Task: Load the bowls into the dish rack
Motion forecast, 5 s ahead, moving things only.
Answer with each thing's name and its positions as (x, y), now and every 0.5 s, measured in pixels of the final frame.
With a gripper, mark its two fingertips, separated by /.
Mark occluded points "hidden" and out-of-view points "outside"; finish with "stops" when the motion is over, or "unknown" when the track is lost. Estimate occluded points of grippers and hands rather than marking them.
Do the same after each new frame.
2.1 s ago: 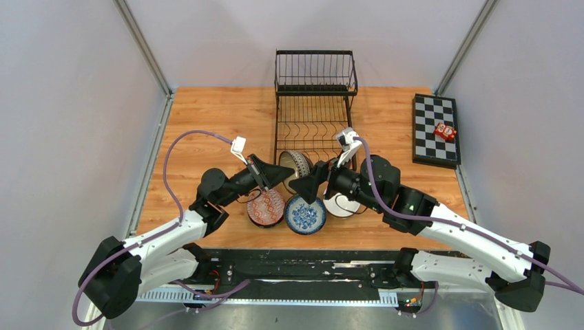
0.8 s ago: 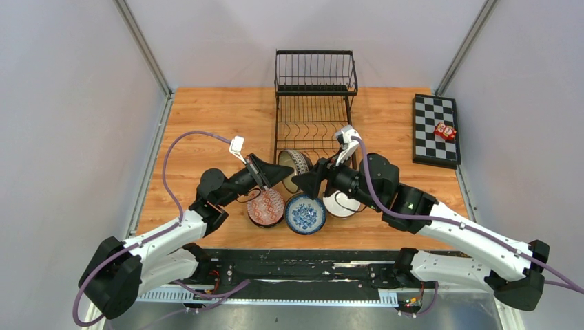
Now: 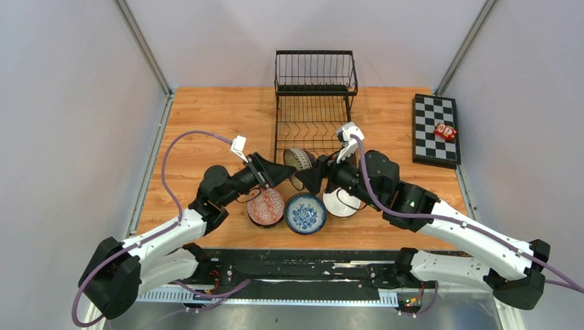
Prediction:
dark patterned bowl with beige interior: (299, 168) (299, 170) (298, 170) (296, 169) (297, 170) (297, 171) (297, 171) (297, 172) (301, 169) (309, 160) (323, 142)
robot's left gripper: (288, 168)/(295, 167) (281, 160)/(291, 160) (298, 166)/(299, 166) (299, 167)/(299, 167) (297, 169)/(297, 169) (295, 168)/(295, 168) (294, 168)/(294, 168) (293, 168)/(294, 168) (290, 161)/(295, 165) (271, 151)/(288, 156) (244, 154)/(268, 160)
robot's right gripper: (297, 172)/(314, 162) (298, 169)/(316, 160) (294, 170)/(312, 161) (294, 165)/(312, 158) (294, 177)/(315, 164) (292, 187)/(311, 170) (292, 190)/(309, 173) (295, 185)/(309, 173) (298, 181)/(313, 170) (304, 171)/(322, 160) (319, 150)/(339, 142)

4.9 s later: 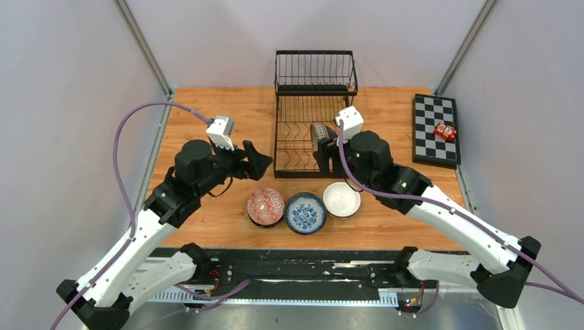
dark patterned bowl with beige interior: (323, 142) hidden hidden hidden (336, 145) hidden hidden hidden hidden hidden hidden
robot's left gripper: (248, 152)/(271, 158) (228, 161)/(254, 169) (225, 169)/(250, 177) (223, 169)/(249, 177) (223, 170)/(249, 178) (223, 170)/(249, 178) (224, 170)/(249, 178) (225, 170)/(250, 179) (225, 171)/(250, 179) (225, 171)/(251, 179) (223, 164)/(249, 171)
robot's right gripper: (315, 152)/(336, 143) (328, 144)/(348, 138) (330, 140)/(348, 134) (329, 132)/(346, 127) (337, 122)/(337, 122) (336, 125)/(338, 125) (327, 139)/(344, 135) (320, 155)/(336, 148) (323, 158)/(331, 153) (325, 157)/(325, 156) (314, 152)/(315, 152)

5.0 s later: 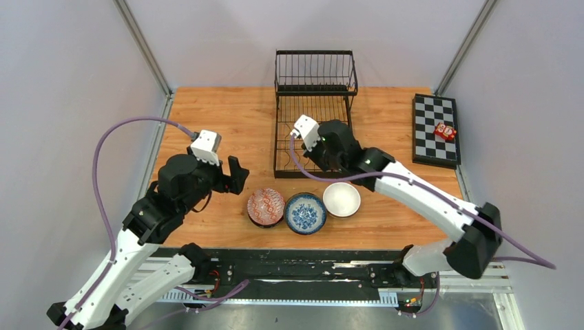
dark patterned bowl with beige interior: hidden (308, 174) (296, 201) hidden (293, 205) (287, 199) (280, 192) (276, 184) (279, 177) (281, 171) (280, 169)
robot's left gripper: (222, 162)/(248, 169) (236, 156)/(259, 167) (266, 176)/(285, 192) (277, 192)/(293, 206) (285, 200)/(290, 204) (284, 195)/(285, 196) (270, 187)/(271, 188) (265, 176)/(266, 177) (275, 171)/(276, 171) (279, 162)/(279, 162) (278, 160)/(278, 160)
robot's right gripper: (314, 154)/(314, 153) (305, 197)/(305, 196) (302, 224)/(302, 223) (302, 228)/(302, 227) (303, 226)/(302, 225) (302, 223)/(299, 214) (305, 208)/(310, 174) (306, 186)/(328, 163) (295, 185)/(314, 168) (284, 186)/(301, 169) (280, 186)/(294, 168)

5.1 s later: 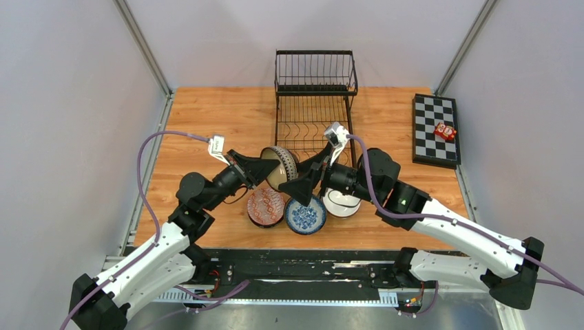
dark patterned bowl with beige interior: (279, 169) (278, 166) (276, 164) (275, 162) (275, 167) (278, 166) (288, 162) (303, 150) hidden hidden hidden
robot's left gripper: (278, 159)/(278, 159) (276, 157)/(276, 157) (275, 155)/(275, 155) (274, 154)/(274, 154) (273, 154)/(277, 156) (272, 159)/(280, 163) (263, 152)/(276, 157) (252, 153)/(270, 156) (234, 158)/(257, 164) (228, 163)/(252, 170) (223, 165)/(248, 173)
robot's right gripper: (279, 185)/(293, 167) (276, 182)/(292, 165) (272, 180)/(290, 161) (273, 174)/(288, 160) (273, 178)/(288, 163) (275, 176)/(289, 162) (282, 174)/(298, 160) (296, 162)/(314, 149) (312, 146)/(332, 137) (322, 140)/(341, 133) (331, 132)/(348, 127)

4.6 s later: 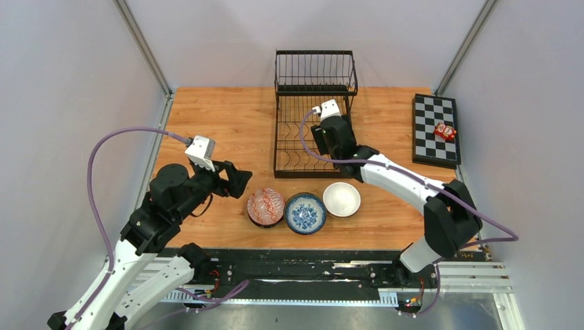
robot's left gripper: (227, 163)/(251, 171) (222, 165)/(247, 172) (221, 166)/(246, 173) (220, 167)/(245, 174) (219, 167)/(244, 173) (218, 167)/(243, 174) (218, 167)/(243, 174) (218, 167)/(243, 174) (220, 171)/(245, 177) (227, 177)/(250, 184) (228, 180)/(252, 187)
robot's right gripper: (325, 138)/(343, 132) (331, 130)/(348, 125) (329, 128)/(346, 122) (328, 129)/(344, 123) (327, 129)/(344, 124) (326, 124)/(347, 118) (328, 124)/(350, 118) (334, 137)/(354, 133) (348, 168)/(362, 165) (349, 190)/(361, 188) (352, 193)/(359, 192)

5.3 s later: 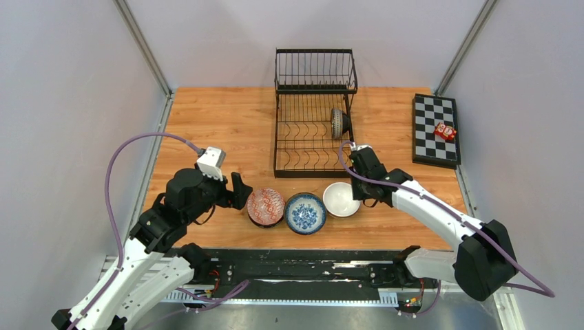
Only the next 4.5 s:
orange bowl with white interior: (341, 199) (340, 196) (344, 185) (331, 170) (308, 174) (301, 174) (297, 173) (297, 179) stops
robot's left gripper: (228, 180)/(252, 187) (229, 181)/(253, 188) (240, 176)/(263, 184) (263, 170)/(283, 178) (274, 171)/(295, 176) (279, 169)/(292, 172) (286, 171)/(286, 171) (288, 174)/(288, 175) (290, 181)/(291, 181) (290, 174)/(290, 174)
robot's right gripper: (354, 193)/(359, 193) (358, 191)/(358, 190) (362, 179)/(363, 179) (350, 161)/(350, 161) (326, 163)/(326, 163) (318, 162)/(318, 162) (315, 162)/(316, 162) (311, 176)/(329, 165) (304, 193)/(326, 176) (298, 199)/(316, 183)

